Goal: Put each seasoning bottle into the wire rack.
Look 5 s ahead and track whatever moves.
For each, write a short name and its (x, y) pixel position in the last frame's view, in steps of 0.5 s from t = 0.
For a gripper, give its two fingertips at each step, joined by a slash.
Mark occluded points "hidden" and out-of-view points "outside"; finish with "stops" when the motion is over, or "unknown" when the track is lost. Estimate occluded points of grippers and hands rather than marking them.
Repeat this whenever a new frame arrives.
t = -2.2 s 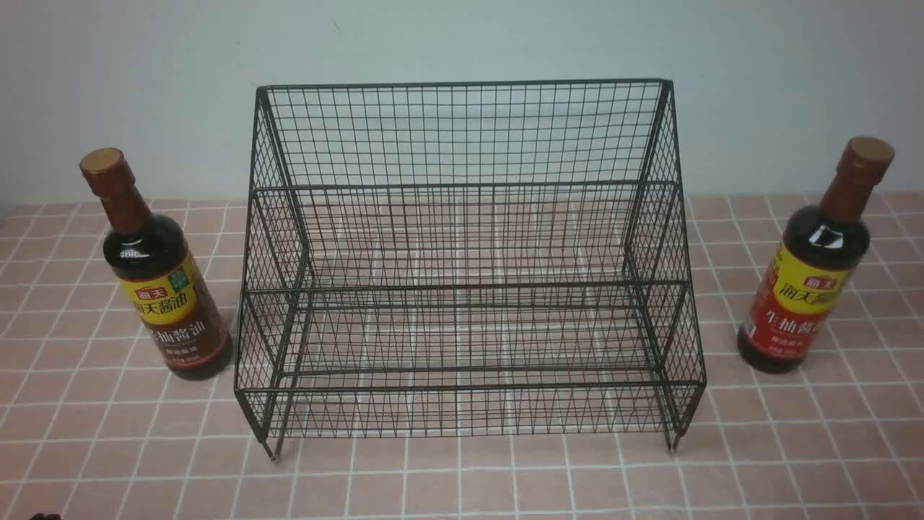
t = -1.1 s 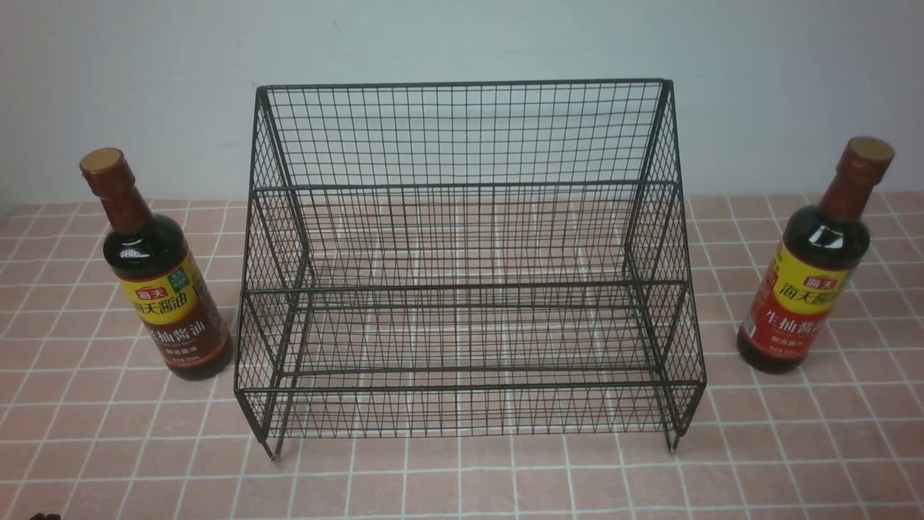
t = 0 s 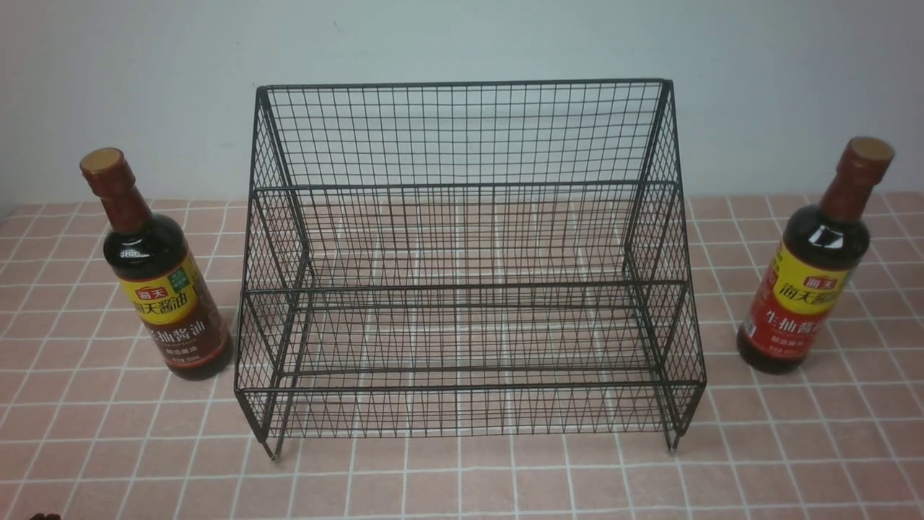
soy sauce bottle with red label: (810, 269) (810, 269) (808, 270) (817, 194) (821, 54) (715, 136) (610, 218) (588, 243) stops
robot's right gripper: outside (918, 100)/outside (817, 165)/(885, 163) (869, 88)/(910, 83) outside outside (561, 100)/(590, 87) (566, 145)/(594, 132) (629, 90)/(677, 77) outside outside

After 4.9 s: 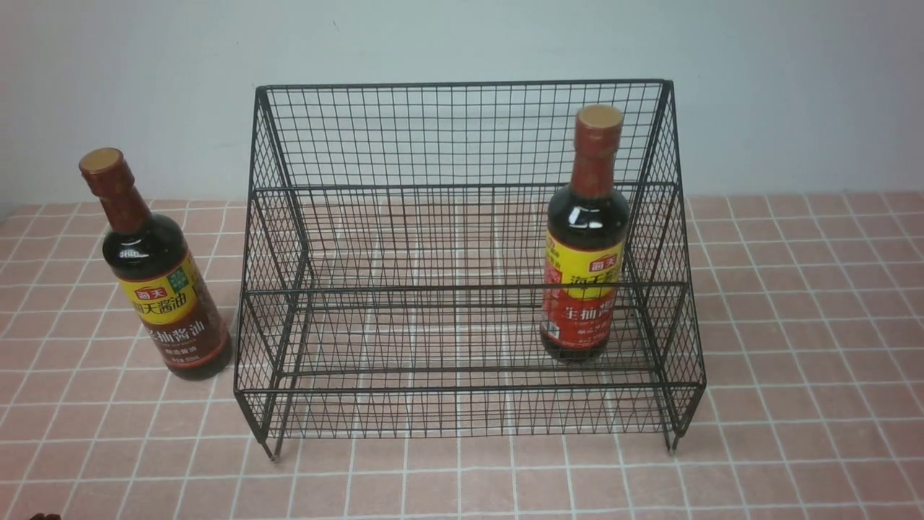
robot's left gripper: outside outside outside outside outside outside outside (26, 513)/(26, 513) outside outside/(18, 131) (51, 112)/(131, 108)

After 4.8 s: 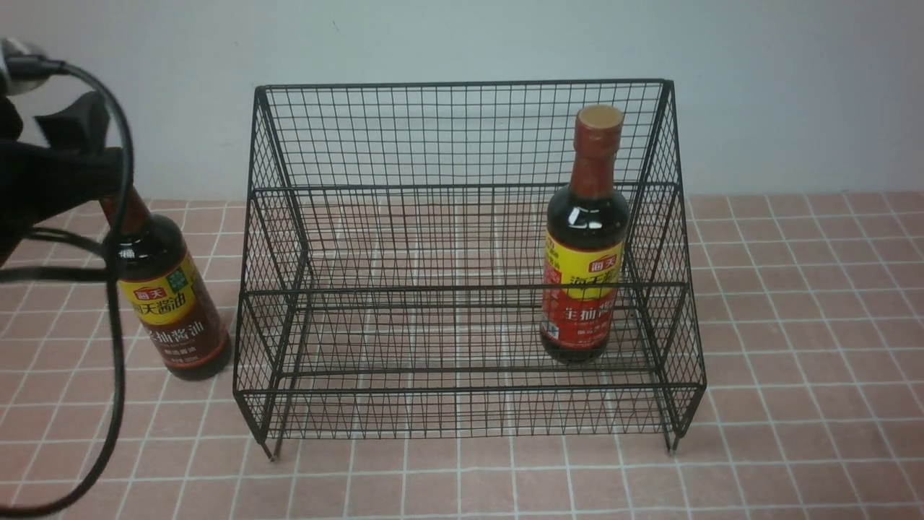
soy sauce bottle with brown label: (159, 276) (159, 276) (159, 276) (91, 101) (223, 23) (311, 67) (324, 152) (334, 195) (335, 208) stops
robot's left gripper: (17, 100)/(95, 97) (95, 164)/(167, 160) (128, 183)/(160, 181) outside outside outside (331, 52)/(362, 58) (345, 103)/(374, 109) (338, 98)/(385, 109) outside outside

